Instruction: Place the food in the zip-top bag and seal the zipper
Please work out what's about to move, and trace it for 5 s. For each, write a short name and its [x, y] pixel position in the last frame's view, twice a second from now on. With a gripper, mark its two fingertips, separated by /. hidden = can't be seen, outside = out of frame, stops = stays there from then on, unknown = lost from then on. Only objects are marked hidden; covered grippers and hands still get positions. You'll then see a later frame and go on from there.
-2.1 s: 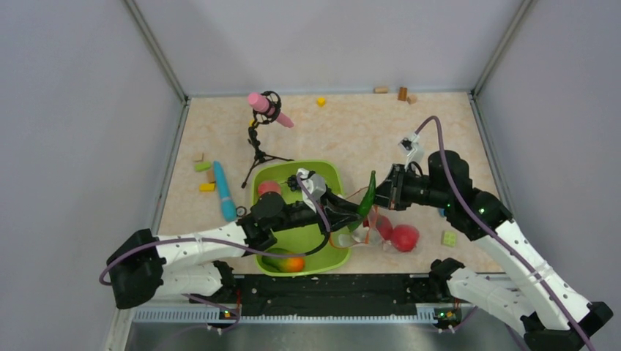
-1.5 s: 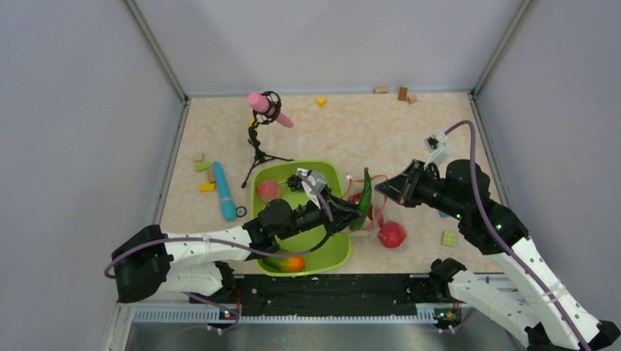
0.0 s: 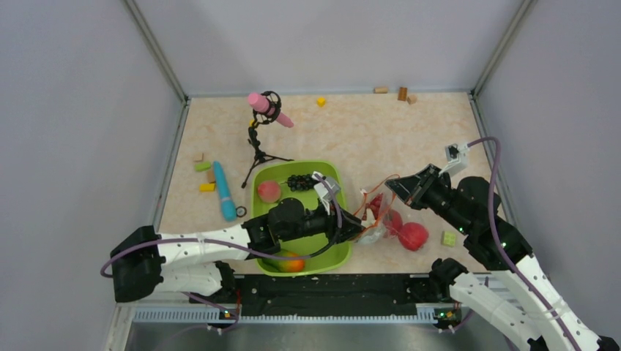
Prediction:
green cucumber: hidden [360, 213] hidden [391, 216] [393, 218] [393, 222] [390, 224] [388, 225] stops
round red fruit: [413, 236] [402, 228] [396, 234] [402, 236] [404, 237] [403, 238] [403, 238] [403, 238] [404, 238] stops
red pepper: [386, 214] [374, 198] [377, 208] [381, 214] [380, 211] [375, 205] [373, 207] stops
robot's left gripper: [361, 222]/[365, 228] [360, 199]/[364, 204] [373, 194]/[377, 198] [376, 194]/[390, 205] [363, 199]/[380, 211] [331, 194]/[354, 205] [298, 193]/[326, 196] [283, 187]/[307, 181] [286, 188]/[302, 178] [297, 184]/[298, 184] [303, 181]/[304, 181]
robot's right gripper: [387, 181]/[387, 181] [384, 181]/[384, 181] [378, 179]/[378, 179] [377, 180]/[377, 180] [384, 182]/[385, 182] [386, 200]/[386, 200] [383, 213]/[390, 214] [382, 214]/[382, 214] stops

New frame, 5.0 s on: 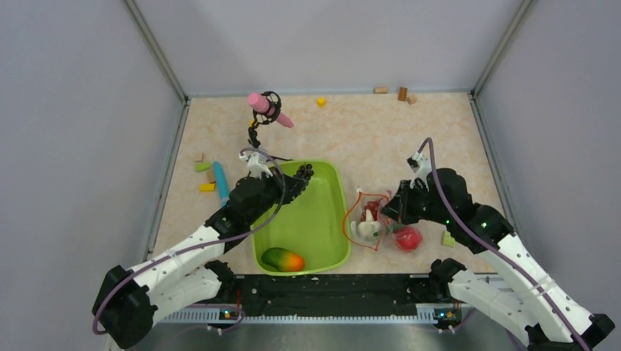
dark grape bunch: [301, 177] [325, 191] [349, 205] [362, 212] [366, 215] [365, 216] stops
green and orange mango: [283, 260] [283, 260] [283, 260] [283, 260] [283, 260] [283, 260] [283, 260] [284, 259] [292, 256] [301, 253] [297, 250]
round red fruit: [408, 239] [404, 243] [400, 247] stops
red pepper: [372, 211] [375, 215] [379, 219] [382, 221] stops
robot's left gripper: [306, 181]/[306, 181] [330, 198]/[330, 199] [354, 210]/[354, 211] [369, 223]/[369, 223] [355, 217]/[363, 229] [299, 216]/[324, 220] [271, 234]/[298, 229] [276, 253]/[304, 246] [275, 255]/[302, 246] [289, 248]/[309, 246] [290, 250]/[307, 249]
robot's right gripper: [381, 210]/[381, 210] [378, 205]/[378, 205] [376, 203]/[376, 203] [374, 203]/[375, 203] [376, 202]/[376, 202] [382, 200]/[382, 200] stops

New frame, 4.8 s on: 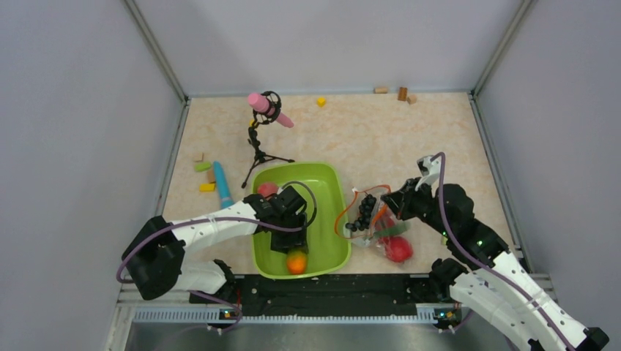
clear zip-top bag with orange zipper: [376, 223] [376, 222] [376, 222] [376, 222] [377, 224] [377, 224] [377, 224] [378, 224] [380, 222] [384, 213] [391, 202]
dark grape bunch: [361, 215] [362, 214] [362, 214] [364, 214] [367, 213] [368, 213] [369, 213] [370, 213] [374, 211] [382, 202] [392, 190]
green and orange mango: [296, 255] [300, 239] [326, 213] [348, 203] [357, 214] [357, 218] [355, 218] [355, 218] [360, 215] [375, 209] [395, 200]
round red fruit: [398, 249] [398, 249] [398, 249] [398, 249] [398, 249] [398, 249] [399, 249] [400, 249] [400, 249] [392, 244] [382, 235]
red pepper: [385, 222] [385, 222] [385, 222] [384, 222] [385, 222] [386, 222] [387, 222] [387, 222] [389, 222] [385, 218] [374, 212]
white garlic bulb: [361, 236] [361, 236] [361, 236] [361, 236] [361, 236] [361, 237] [361, 237] [361, 237] [364, 235] [372, 226] [379, 207]
robot's left gripper: [290, 253]/[306, 251] [294, 232]/[310, 232] [316, 183]/[329, 188] [349, 196]/[359, 206] [356, 207]/[365, 217] [353, 204]/[367, 222] [327, 192]/[348, 206] [321, 211]/[338, 220] [347, 225]/[347, 225] [364, 206]/[364, 206] [376, 180]/[376, 180]
robot's right gripper: [381, 196]/[382, 196] [383, 195]/[383, 195] [382, 193]/[383, 193] [379, 194]/[379, 194] [377, 196]/[377, 196] [378, 196]/[378, 196] [382, 196]/[382, 196] [382, 196]/[382, 196] [381, 197]/[382, 197] [409, 193]/[409, 193] [426, 195]/[426, 195]

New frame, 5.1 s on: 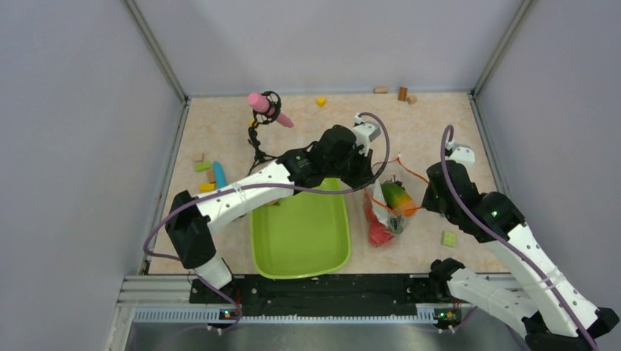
pink peach: [268, 192] hidden hidden hidden hidden hidden hidden [347, 180] [377, 180] [382, 188] [380, 200]
round red fruit: [380, 234] [391, 238] stops
red pepper: [373, 211] [376, 195] [378, 195] [376, 198] [376, 199] [376, 199] [376, 199] [376, 199] [376, 200] hidden hidden
robot's left gripper: [374, 180]/[374, 180] [334, 176]/[359, 188] [282, 180]/[311, 177] [261, 193]/[287, 181] [259, 198]/[283, 185] [266, 196]/[282, 188] [274, 195]/[290, 188] [326, 182]/[338, 186] [374, 181]/[381, 193] [370, 185]/[381, 197] [364, 175]/[381, 192]
robot's right gripper: [427, 194]/[428, 194] [417, 186]/[418, 186] [413, 188]/[413, 188] [410, 189]/[410, 189] stops

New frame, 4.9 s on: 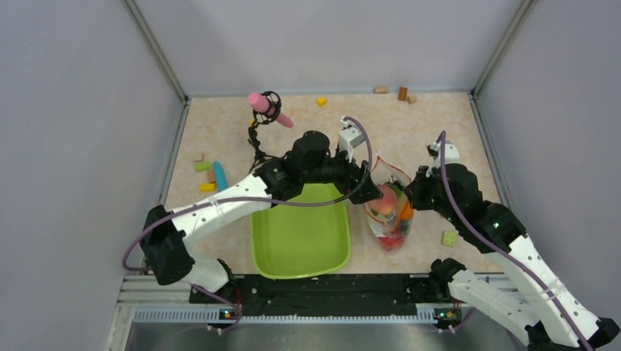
pink peach: [382, 200] [370, 201] [369, 208] [372, 209] [374, 206] stops
round red fruit: [391, 239] [396, 237] [404, 231] [409, 227] stops
white garlic bulb: [384, 215] [385, 214] [388, 214] [392, 212] stops
robot's left gripper: [366, 177]/[382, 194] [299, 149]/[323, 158] [326, 159]/[341, 180] [354, 171]/[354, 195] [361, 170]/[360, 191] [368, 157]/[367, 179] [372, 160]/[370, 178] [371, 159]/[367, 172] [373, 160]/[369, 171] [373, 164]/[370, 175] [374, 171]/[372, 175]
robot's right gripper: [405, 189]/[405, 189] [404, 184]/[405, 184] [403, 177]/[403, 177] [404, 172]/[405, 172] stops

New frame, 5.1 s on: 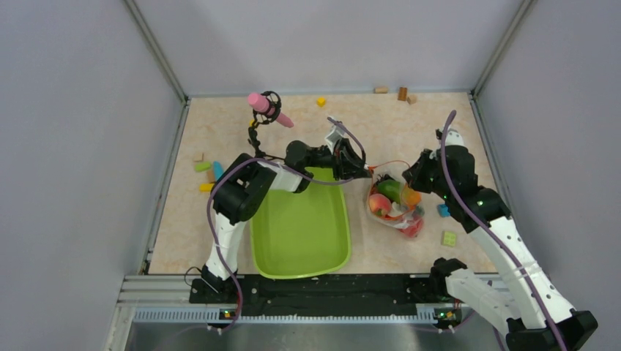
clear zip-top bag with orange zipper: [395, 200] [387, 197] [386, 195] [385, 204] [384, 207] [384, 208] [383, 208] [381, 202] [372, 190] [370, 186] [371, 183]
green cucumber: hidden hidden hidden [362, 202] [364, 202] [366, 202] [363, 201] [360, 197] [355, 184] [352, 181] [351, 179]
dark grape bunch: [384, 181] [365, 189] [357, 191] [356, 202] [356, 206] [356, 207] [355, 206] [353, 202] [348, 187] [347, 184] [347, 182]
green and orange mango: [398, 193] [391, 191] [396, 189] [392, 194] [391, 198] [390, 200] [388, 199] [385, 192] [371, 181] [371, 174] [372, 171]
pink peach: [379, 205] [375, 205] [376, 203] [377, 213] [376, 218] [375, 220] [373, 218] [372, 211] [368, 195] [369, 187] [370, 183]
round red fruit: [410, 226] [396, 224] [391, 219] [397, 223] [398, 226] [398, 228] [397, 226] [394, 220] [389, 200] [391, 194] [391, 189]
red pepper: [375, 192] [358, 201] [353, 197] [356, 211] [356, 216] [355, 217] [354, 216] [354, 214] [351, 205] [350, 200] [350, 198]
robot's left gripper: [373, 172]/[373, 174] [368, 172]/[368, 172] [377, 171]/[377, 171] [366, 184]/[366, 184] [364, 190]/[364, 190] [363, 190]/[363, 190] [359, 189]/[359, 189] [354, 180]/[354, 180] [341, 169]/[341, 169] [339, 162]/[339, 162] [338, 162]/[338, 162]
robot's right gripper: [405, 173]/[405, 173] [404, 176]/[421, 179] [397, 163]/[421, 157] [368, 173]/[381, 158] [362, 180]/[368, 165] [359, 180]/[363, 170] [357, 179]/[357, 178] [362, 173]/[363, 172] [372, 165]/[372, 164] [391, 160]/[392, 160] [407, 160]/[408, 159]

